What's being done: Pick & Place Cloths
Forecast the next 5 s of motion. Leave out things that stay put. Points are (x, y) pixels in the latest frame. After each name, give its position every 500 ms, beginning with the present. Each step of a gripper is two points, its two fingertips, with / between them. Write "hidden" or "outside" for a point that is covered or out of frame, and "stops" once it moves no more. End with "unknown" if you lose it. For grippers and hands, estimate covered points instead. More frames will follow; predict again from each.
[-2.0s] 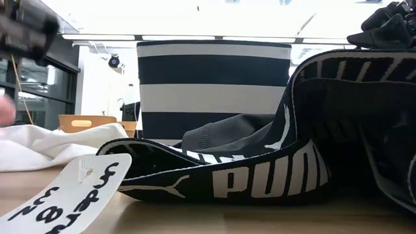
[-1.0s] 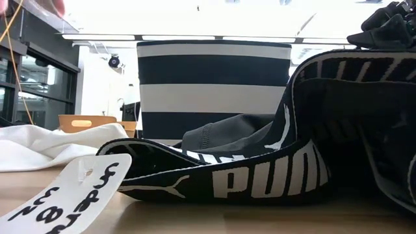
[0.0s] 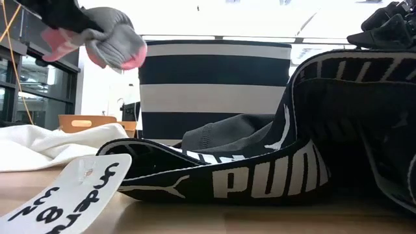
grey and pink socks: (101, 39) (103, 74) (100, 94) (96, 100) (100, 109) (102, 115) (98, 120) stops
robot's left gripper: (104, 34)/(103, 33) (112, 73)/(112, 73) (108, 96)/(109, 96) (103, 100)/(104, 100) (119, 113)/(120, 112) (116, 118)/(118, 118) (112, 126)/(113, 126) (109, 131)/(115, 131) (111, 120)/(122, 119) (105, 115)/(116, 115) (110, 106)/(117, 106)

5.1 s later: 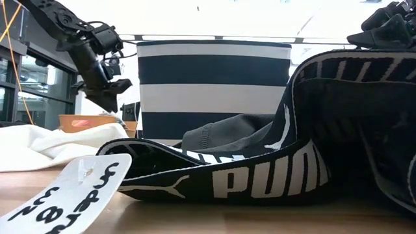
grey and pink socks: (99, 122) (96, 123) (92, 125) (91, 126) hidden hidden hidden hidden hidden hidden hidden
robot's left gripper: (112, 107)/(117, 108) (112, 120)/(112, 120) (113, 124)/(113, 124) (115, 109)/(116, 109) (127, 73)/(130, 70) (113, 40)/(108, 32) (78, 23)/(68, 12) (80, 20)/(68, 8) (86, 49)/(75, 41) (86, 49)/(76, 42) (92, 56)/(83, 52)

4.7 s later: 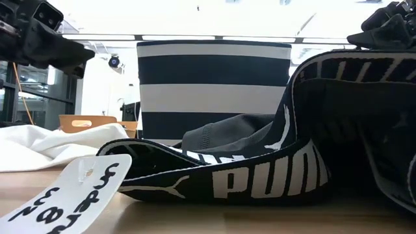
robot's left gripper: (90, 52)/(80, 46) (92, 59)/(83, 54) (93, 56)/(84, 51) stops
robot's right gripper: (346, 41)/(334, 52) (346, 41)/(334, 52) (346, 41)/(334, 52) (346, 41)/(334, 52) (344, 38)/(335, 54) (341, 29)/(334, 47) outside/(361, 18) outside outside outside outside

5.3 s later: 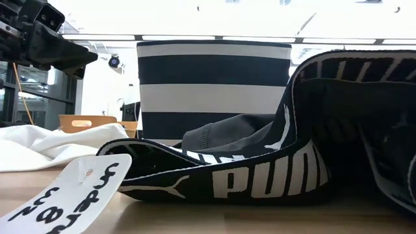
black Puma underwear with tag: (299, 140) (299, 140) (299, 140) (299, 140) (299, 140) (299, 140) (292, 141) (270, 146) stops
white textured cloth: hidden hidden hidden hidden hidden hidden hidden hidden (364, 41) (304, 28) (244, 14)

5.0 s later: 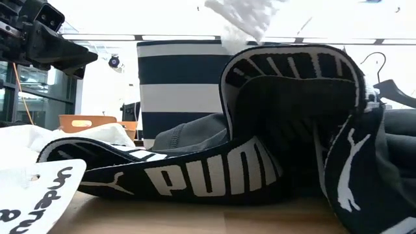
white textured cloth: (244, 14) (233, 17) (223, 19) (219, 26) (224, 35) hidden hidden hidden hidden hidden hidden
robot's right gripper: outside outside outside (222, 7)/(224, 9) (225, 37)/(226, 39) (216, 70)/(218, 71) (208, 97)/(210, 98) (204, 113)/(206, 115) (204, 98)/(210, 101) (203, 62)/(216, 71) (226, 17)/(235, 31)

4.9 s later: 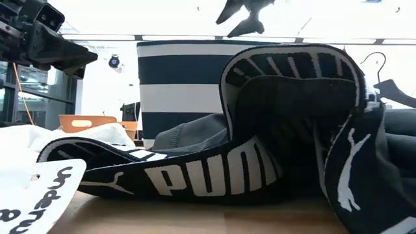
dark bunched underwear: hidden hidden hidden hidden hidden hidden hidden hidden (367, 109) (339, 67) (321, 30)
robot's right gripper: (219, 24)/(229, 36) (268, 6)/(268, 24) (327, 15)/(320, 42) (365, 77)/(375, 90) (343, 109)/(364, 115) (349, 139)/(376, 142) (352, 167)/(384, 164) (357, 167)/(370, 167) (322, 127)/(323, 128) (302, 45)/(303, 46) (313, 5)/(313, 5)

